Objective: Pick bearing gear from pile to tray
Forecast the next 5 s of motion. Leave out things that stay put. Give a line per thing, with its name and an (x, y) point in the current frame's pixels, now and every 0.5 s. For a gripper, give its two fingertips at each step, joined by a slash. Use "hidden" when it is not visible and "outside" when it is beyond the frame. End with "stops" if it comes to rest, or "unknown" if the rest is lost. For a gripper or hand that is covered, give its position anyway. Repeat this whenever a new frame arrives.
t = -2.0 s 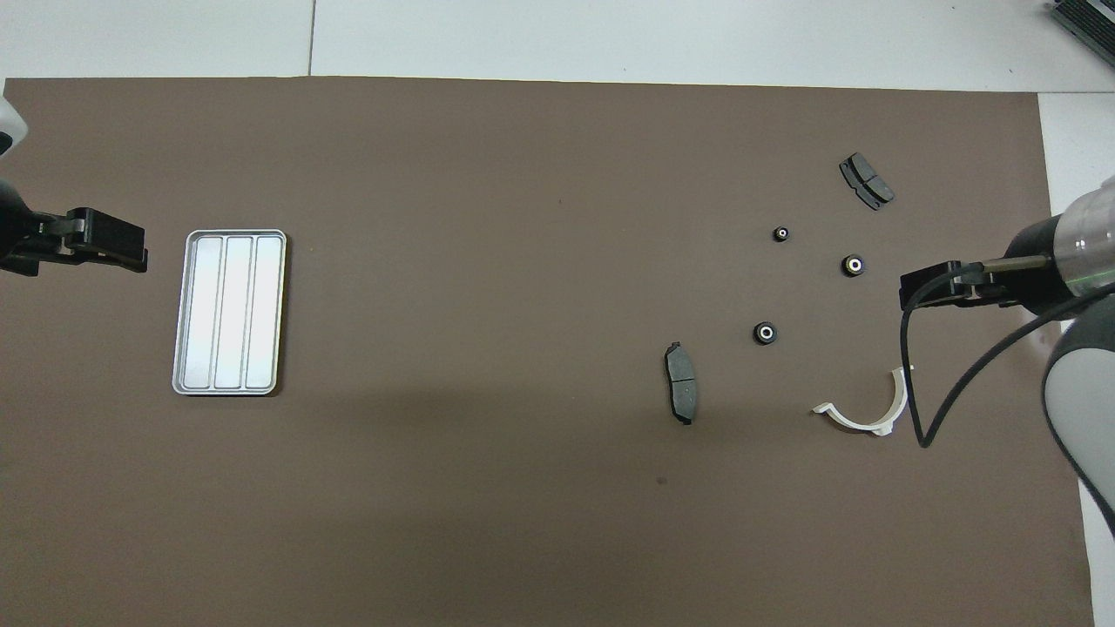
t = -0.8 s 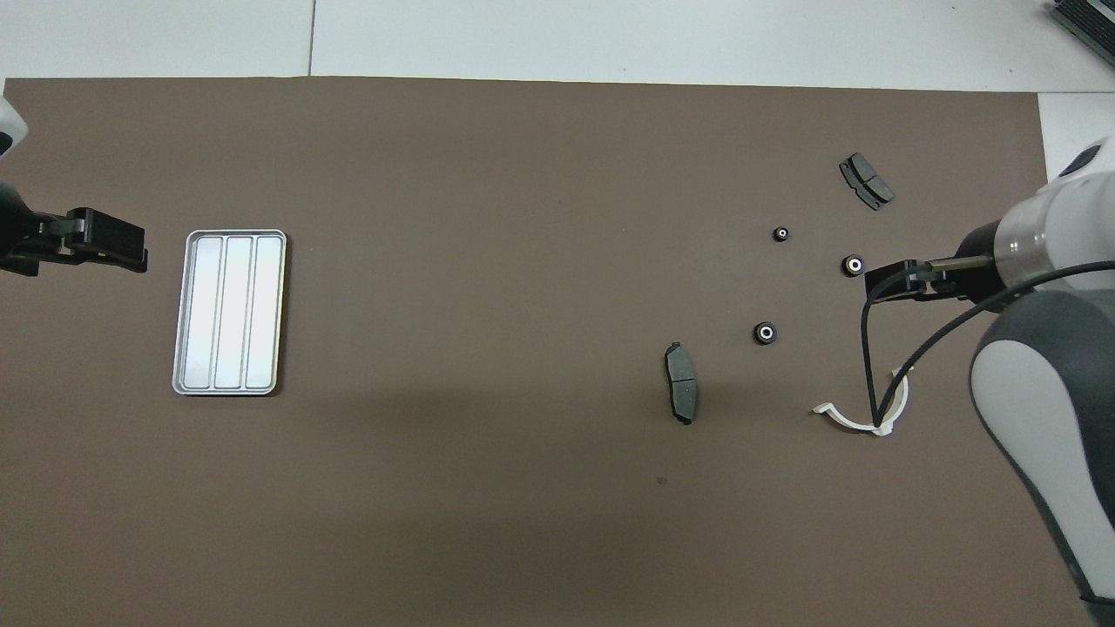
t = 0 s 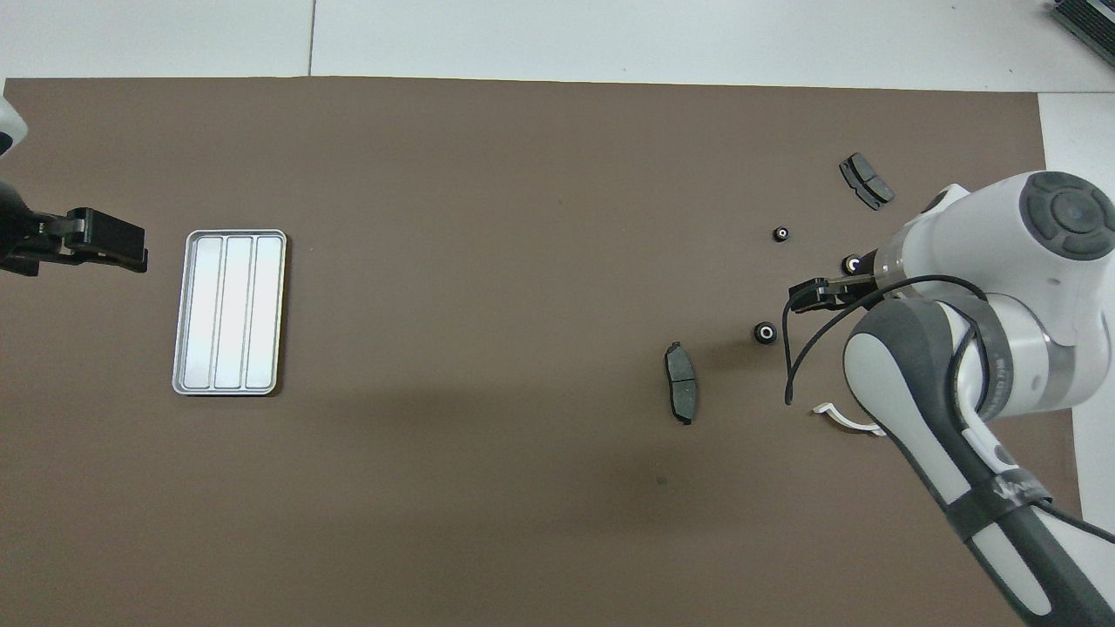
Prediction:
black bearing gear: (765, 333) (765, 333) (765, 333) hidden hidden hidden hidden hidden hidden hidden (481, 334)
robot's left gripper: (134, 259)/(29, 263) (134, 259)/(29, 263) (134, 259)/(29, 263) (134, 259)/(29, 263) (134, 259)/(29, 263) (134, 259)/(29, 263) (134, 259)/(29, 263) (134, 259)/(29, 263) (138, 260)/(34, 263) (144, 267)/(41, 271) (223, 253)/(127, 263)
robot's right gripper: (851, 301)/(785, 306) (800, 309)/(743, 314) (793, 326)/(741, 330) (774, 330)/(743, 332) (772, 320)/(751, 322) (714, 295)/(691, 294) (602, 299)/(578, 295) (513, 303)/(490, 299) (491, 324)/(469, 321) (507, 328)/(461, 323) (619, 269)/(555, 254)

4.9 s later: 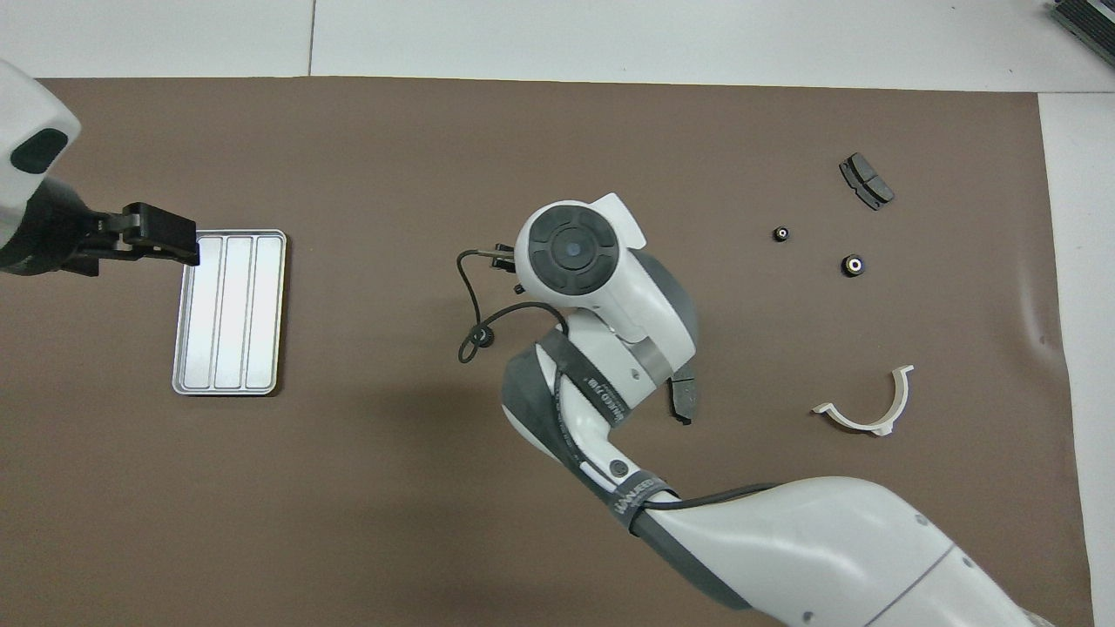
black bearing gear: (481, 334) (481, 334) (481, 334) hidden hidden hidden hidden hidden hidden (223, 310) (221, 333)
robot's left gripper: (185, 253)/(88, 264) (398, 267)/(311, 279) (497, 298)/(428, 306) (512, 324)/(451, 328) (506, 336)/(453, 339) (498, 337)/(464, 338) (491, 340)/(469, 340) (473, 315)/(450, 316) (292, 271)/(267, 273) (223, 319)/(199, 319) (228, 327)/(168, 325)
robot's right gripper: (585, 278)/(521, 265) (746, 252)/(677, 241) (856, 240)/(784, 242) (888, 241)/(825, 245) (888, 256)/(829, 257) (878, 261)/(830, 260) (863, 261)/(842, 261) (846, 244)/(824, 244) (732, 236)/(710, 235) (581, 270)/(557, 267) (507, 306)/(484, 304)

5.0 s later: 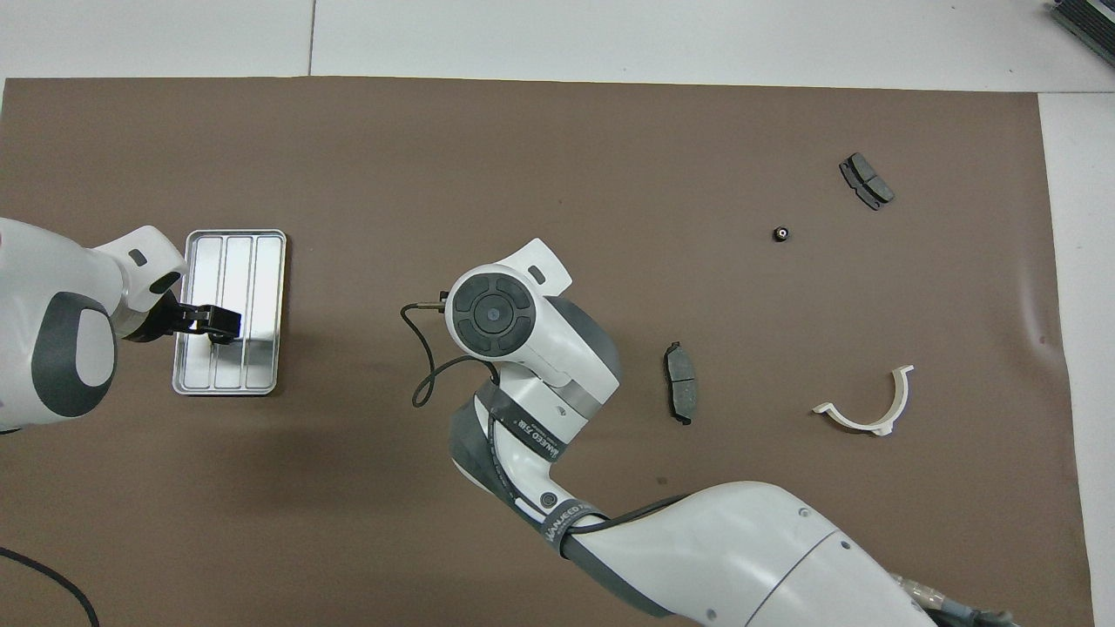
robot's left gripper: (228, 329)/(170, 327) (278, 282)/(212, 284) (380, 244)/(314, 257) (499, 257)/(439, 267) (513, 315)/(469, 319) (500, 323)/(478, 325) (481, 302)/(458, 305) (343, 244)/(319, 247) (252, 277)/(228, 276) (266, 283)/(206, 277) (327, 243)/(263, 247)
robot's right gripper: (508, 305)/(486, 303) (497, 319)/(474, 317) (541, 294)/(480, 287) (677, 218)/(614, 211) (776, 196)/(714, 193) (810, 218)/(751, 214) (804, 233)/(759, 230) (788, 232)/(774, 231) (744, 215)/(729, 215) (611, 244)/(595, 242) (510, 323)/(494, 322)

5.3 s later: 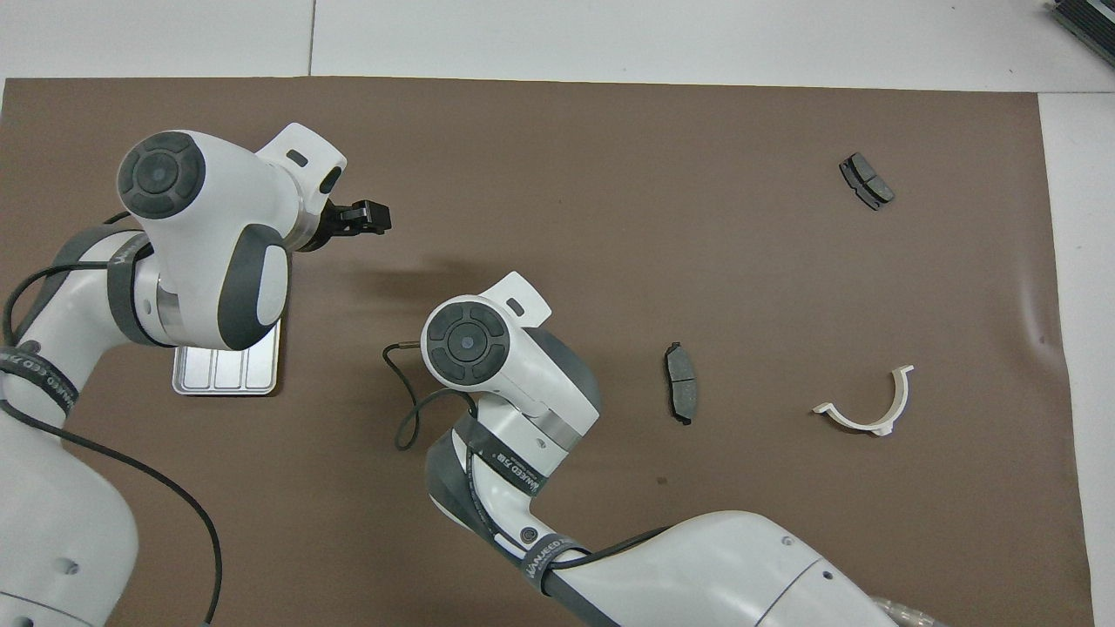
robot's left gripper: (375, 224)/(313, 235) (439, 226)/(379, 238) (469, 242)/(418, 251) (506, 301)/(463, 305) (501, 335)/(467, 337) (500, 351)/(471, 352) (496, 357)/(474, 358) (501, 346)/(480, 347) (501, 340)/(475, 341) stops
robot's right gripper: (491, 344)/(475, 344) (508, 343)/(476, 341) (584, 299)/(519, 289) (750, 280)/(676, 270) (937, 268)/(848, 259) (1033, 266)/(937, 254) (1048, 284)/(953, 273) (1036, 284)/(941, 276) (1016, 278)/(924, 270) (992, 265)/(901, 260) (992, 266)/(900, 261)

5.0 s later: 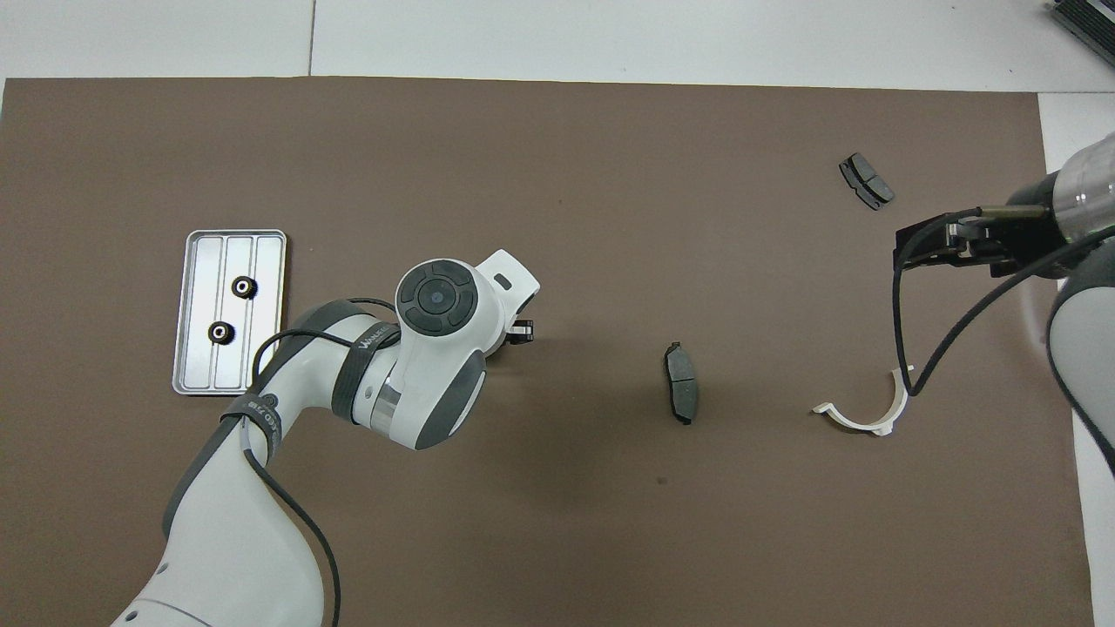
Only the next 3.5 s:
robot's left gripper: (498, 336)/(476, 337) (495, 337)/(479, 338) (454, 290)/(438, 292) (301, 261)/(284, 262) (255, 328)/(237, 327) (263, 315)/(201, 308) (183, 287)/(103, 281) (89, 288)/outside

